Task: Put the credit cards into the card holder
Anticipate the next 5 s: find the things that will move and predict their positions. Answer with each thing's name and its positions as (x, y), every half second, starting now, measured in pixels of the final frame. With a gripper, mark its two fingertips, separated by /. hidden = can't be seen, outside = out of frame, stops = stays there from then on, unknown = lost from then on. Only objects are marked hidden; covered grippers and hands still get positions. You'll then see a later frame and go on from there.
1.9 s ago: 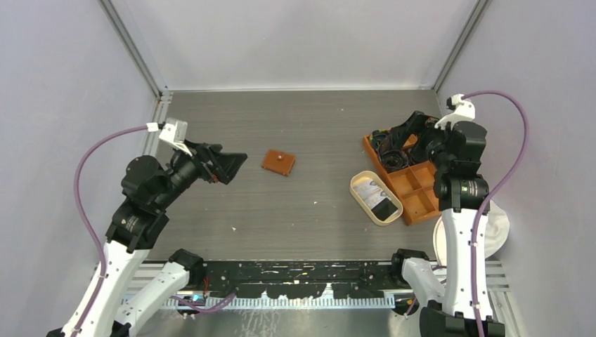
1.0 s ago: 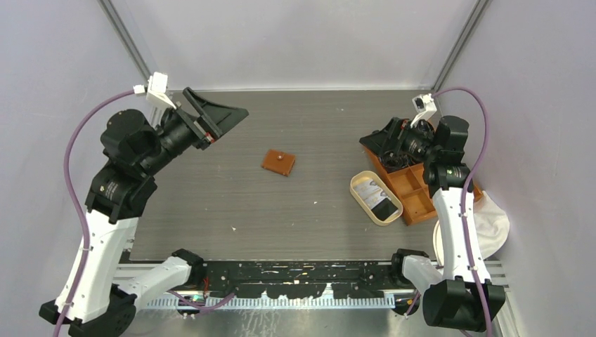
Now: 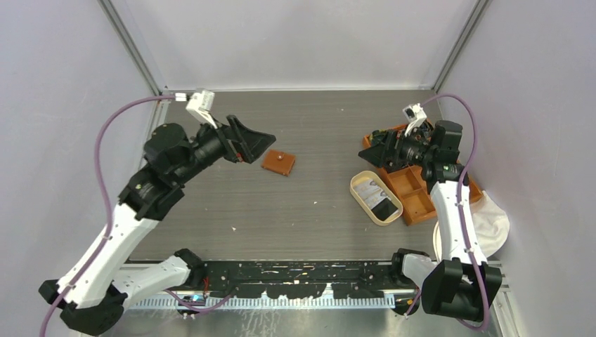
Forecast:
brown leather card holder: (278, 162) (278, 162) (278, 162) (278, 162) (283, 163) (304, 196) (315, 214) (321, 220) (324, 221) stops
robot's left gripper: (253, 131)/(274, 135) (259, 138)/(280, 144) (263, 152)/(272, 151) (263, 161)/(272, 159) (270, 159)/(270, 159) (297, 189)/(298, 189) (301, 208)/(301, 208) (308, 215)/(309, 215) (310, 215)/(310, 215) (311, 216)/(311, 216) (301, 207)/(309, 207)
robot's right gripper: (360, 153)/(376, 147) (358, 167)/(373, 153) (354, 170)/(368, 154) (350, 173)/(363, 158) (348, 175)/(361, 160) (340, 197)/(348, 175) (330, 221)/(330, 205) (327, 224)/(325, 212) (325, 218)/(324, 213) (326, 211)/(326, 211) (329, 202)/(329, 202)

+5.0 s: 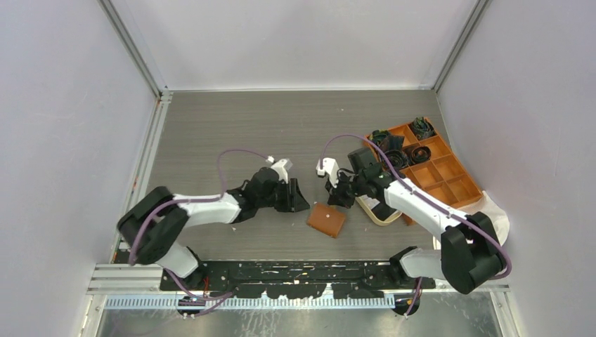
brown leather card holder: (327, 220) (326, 220) (324, 220) (323, 220) (323, 220) hidden (314, 222) (311, 220) (308, 217) (309, 213) (310, 212)
robot's left gripper: (300, 205)/(309, 205) (264, 198)/(283, 201) (278, 220)/(290, 220) (297, 223)/(317, 223) (303, 219)/(330, 212) (303, 217)/(328, 207) (307, 218)/(319, 214) (306, 215)/(308, 215) (295, 211)/(296, 211) (290, 208)/(290, 208) (288, 208)/(289, 208)
robot's right gripper: (329, 202)/(329, 202) (326, 204)/(326, 203) (323, 199)/(323, 199) (321, 198)/(321, 198) (320, 197)/(320, 197) (320, 197)/(320, 197) (320, 198)/(321, 198) (320, 198)/(320, 198) (323, 195)/(323, 195) (330, 195)/(330, 195) (331, 194)/(335, 191)

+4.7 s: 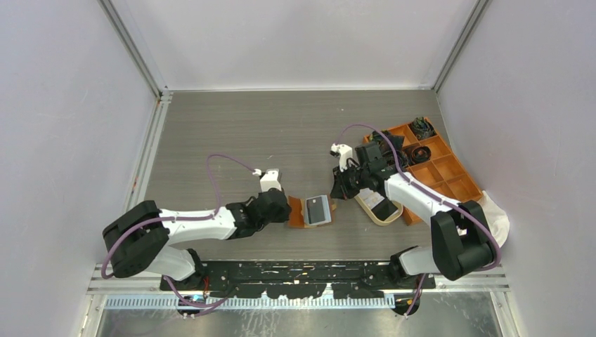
robot's left gripper: (288, 207)/(289, 207) (290, 209)/(290, 209) (286, 212)/(286, 212) (286, 211)/(286, 211) (289, 211)/(289, 211) (292, 213)/(292, 212) (295, 212)/(295, 212) (294, 212)/(295, 212) (286, 210)/(286, 210) (272, 205)/(285, 205) (284, 199)/(302, 211)
robot's right gripper: (332, 195)/(332, 195) (328, 189)/(334, 183) (321, 203)/(327, 202) (319, 208)/(325, 208) (319, 208)/(325, 208) (311, 208)/(316, 209) (306, 210)/(312, 212) (311, 210)/(314, 209) (316, 211)/(318, 207) (320, 210)/(323, 205) (348, 170)/(359, 164)

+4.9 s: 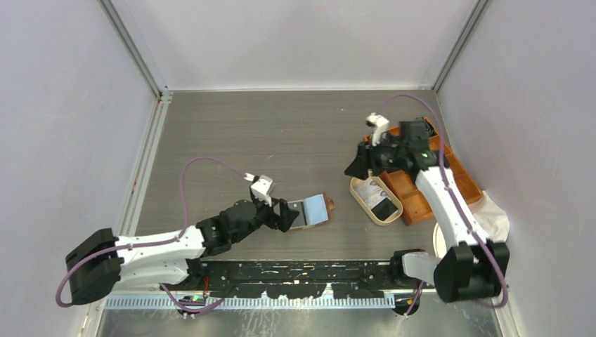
beige oval tray: (376, 197) (376, 197) (367, 192) (351, 182) (334, 172) (330, 169) (331, 171) stops
silver-white credit card: (371, 193) (371, 193) (361, 187) (345, 178) (328, 169) (323, 167) (324, 168) (326, 171) (324, 174) stops
black credit card: (384, 209) (384, 209) (375, 202) (360, 192) (344, 181) stops
robot's left gripper: (280, 200)/(299, 211) (307, 183)/(323, 197) (302, 181)/(315, 191) (291, 182)/(305, 192) (279, 173)/(296, 179) (303, 147)/(312, 149) (307, 160)/(311, 160) (311, 167)/(312, 167) (301, 176)/(302, 175) (296, 180)/(305, 175) (288, 175)/(304, 178)
robot's right gripper: (344, 173)/(354, 166) (360, 176)/(371, 184) (363, 183)/(364, 184) (324, 168)/(324, 168) (318, 167)/(331, 166) (334, 167)/(336, 167) (341, 166)/(343, 166) (336, 164)/(338, 163) (329, 159)/(336, 159) (327, 162)/(333, 165) (321, 169)/(327, 172)

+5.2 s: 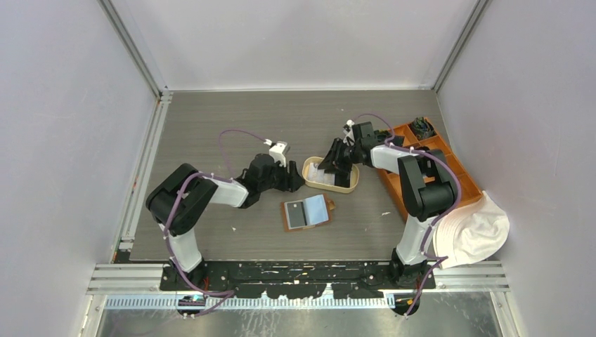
beige oval tray: (331, 175) (327, 172) (326, 172) (321, 171) (321, 171) (321, 171) (321, 171) (319, 170) (318, 169) (315, 169) (312, 169)
silver-white credit card: (322, 174) (319, 172) (318, 172) (314, 170) (314, 170) (314, 170) (313, 170) (312, 170) (311, 169) (309, 169) (305, 170)
black credit card: (343, 178) (339, 175) (338, 175) (334, 173) (333, 173) (333, 173) (333, 173) (331, 172) (331, 172) (327, 171) (324, 171)
robot's left gripper: (293, 178)/(305, 181) (300, 178)/(308, 181) (294, 180)/(303, 183) (291, 176)/(300, 180) (289, 175)/(298, 179) (284, 174)/(295, 178) (285, 170)/(298, 175) (296, 166)/(303, 169) stops
robot's right gripper: (319, 168)/(325, 171) (314, 164)/(319, 168) (312, 161)/(316, 165) (311, 162)/(314, 165) (309, 158)/(311, 161) (315, 158)/(321, 160) (312, 166)/(318, 169) (307, 162)/(312, 166) (305, 158)/(308, 162) stops

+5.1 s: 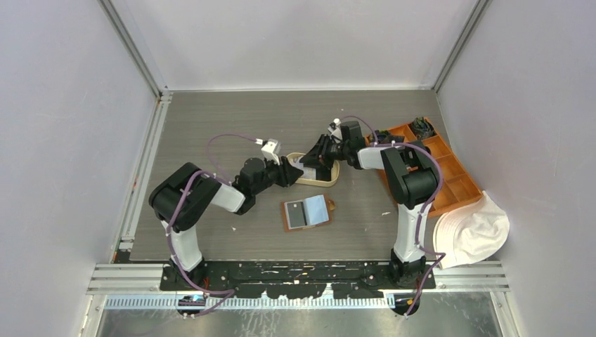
robot's left gripper: (296, 168)/(302, 170) (282, 166)/(291, 168) (283, 164)/(290, 165) (283, 164)/(291, 165) (275, 161)/(284, 162) (270, 169)/(278, 168) (272, 170)/(279, 169) (266, 171)/(273, 171) (268, 174)/(274, 174) (272, 177)/(278, 177) (273, 175)/(279, 175)
robot's right gripper: (300, 162)/(303, 165) (298, 162)/(302, 166) (294, 164)/(298, 167) (293, 166)/(297, 168) (292, 164)/(295, 166) (287, 167)/(291, 169) (286, 171)/(291, 172) (297, 168)/(298, 168) (310, 172)/(311, 172) stops

